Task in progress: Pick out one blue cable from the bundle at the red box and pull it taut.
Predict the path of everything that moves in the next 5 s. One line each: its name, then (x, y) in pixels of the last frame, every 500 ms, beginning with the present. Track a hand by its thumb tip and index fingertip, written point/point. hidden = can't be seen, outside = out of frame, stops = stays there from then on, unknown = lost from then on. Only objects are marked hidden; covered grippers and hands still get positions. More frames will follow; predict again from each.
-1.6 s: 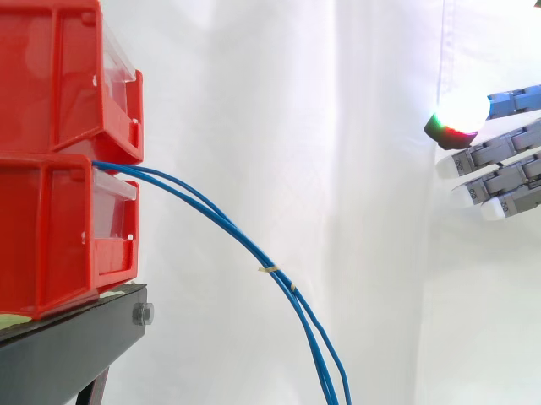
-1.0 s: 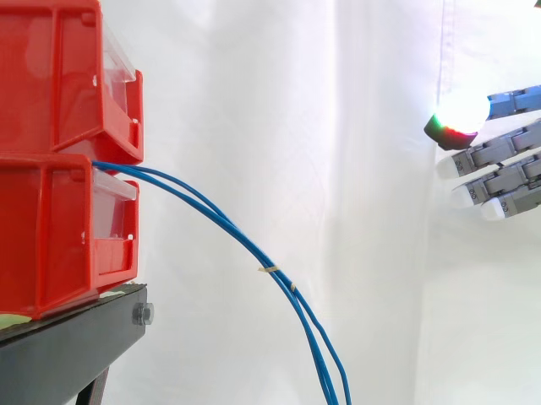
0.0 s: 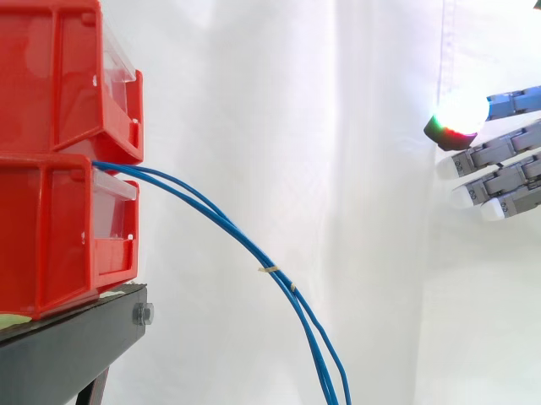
robot hand with glowing fingertips: (539, 37)/(452, 112) (539, 37)/(452, 112) (539, 37)/(452, 112) (539, 37)/(452, 112) (539, 37)/(452, 112) (539, 25)/(451, 102) (539, 0)/(448, 82) (539, 3)/(440, 93) (539, 25)/(430, 123) (523, 60)/(410, 152) (496, 82)/(382, 169)

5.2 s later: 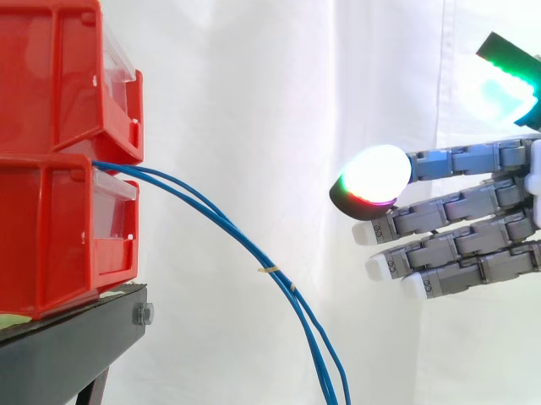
blue cable with tape marker: (258, 253) (258, 253) (258, 253) (258, 253) (258, 253) (258, 253) (255, 255) (254, 255) (262, 247) (270, 239) (279, 234)
plain blue cable: (253, 251) (253, 251) (253, 251) (253, 251) (253, 251) (253, 251) (250, 253) (249, 253) (258, 246) (267, 239) (275, 233)
plain blue cable: (259, 251) (259, 251) (259, 251) (259, 251) (259, 251) (259, 251) (255, 252) (254, 251) (264, 245) (274, 238) (283, 233)
robot hand with glowing fingertips: (484, 92)/(367, 177) (457, 127)/(344, 209) (432, 159)/(323, 240) (416, 173)/(306, 269) (386, 175)/(266, 278) (357, 177)/(225, 288) (349, 204)/(221, 302) (340, 223)/(218, 310) (330, 213)/(220, 290) (319, 203)/(222, 271) (316, 212)/(231, 263)

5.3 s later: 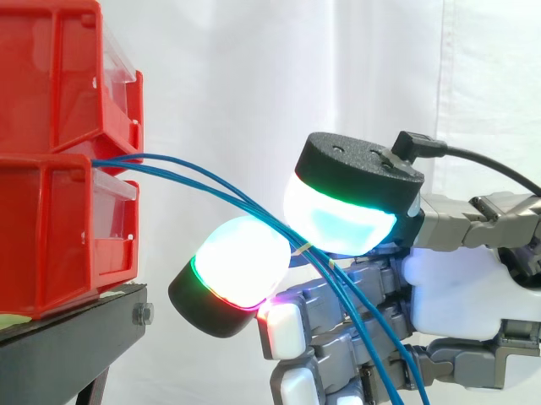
blue cable with tape marker: (284, 230) (296, 219) (297, 218) (296, 210) (294, 222) (294, 215) (301, 202) (309, 190) (314, 182) (310, 194) (307, 201)
plain blue cable: (280, 230) (290, 218) (290, 215) (287, 205) (286, 219) (285, 213) (223, 237) (160, 261) (114, 281) (129, 279) (138, 278)
plain blue cable: (289, 230) (300, 219) (299, 216) (293, 207) (293, 219) (292, 212) (298, 199) (303, 186) (307, 179) (303, 190) (300, 197)
robot hand with glowing fingertips: (314, 221)/(237, 261) (333, 195)/(241, 241) (344, 204)/(254, 244) (338, 216)/(260, 238) (331, 215)/(271, 254) (324, 208)/(272, 244) (340, 216)/(277, 229) (356, 223)/(282, 215) (365, 225)/(285, 206) (346, 204)/(283, 219) (335, 193)/(282, 226)

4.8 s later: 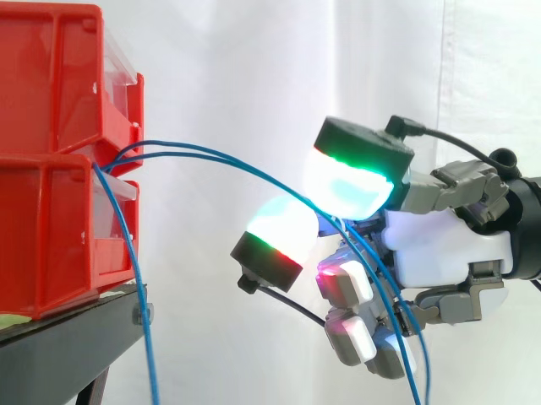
blue cable with tape marker: (308, 202) (306, 200) (307, 186) (312, 172) (311, 185) (314, 190) (323, 182) (334, 173) (339, 163) (347, 153) (337, 134)
plain blue cable: (138, 278) (138, 278) (143, 278) (150, 278) (149, 279) (148, 279) (150, 279) (156, 280) (155, 281) (148, 280) (144, 281)
plain blue cable: (300, 197) (299, 197) (275, 209) (227, 235) (194, 257) (176, 271) (183, 272) (191, 272) (191, 272) (183, 273) (182, 273)
robot hand with glowing fingertips: (334, 191)/(282, 226) (336, 196)/(282, 226) (346, 209)/(287, 213) (351, 213)/(292, 200) (330, 188)/(288, 210) (319, 170)/(287, 212) (332, 164)/(301, 205) (380, 166)/(353, 209) (407, 163)/(382, 206) (402, 151)/(377, 191) (395, 132)/(367, 170)

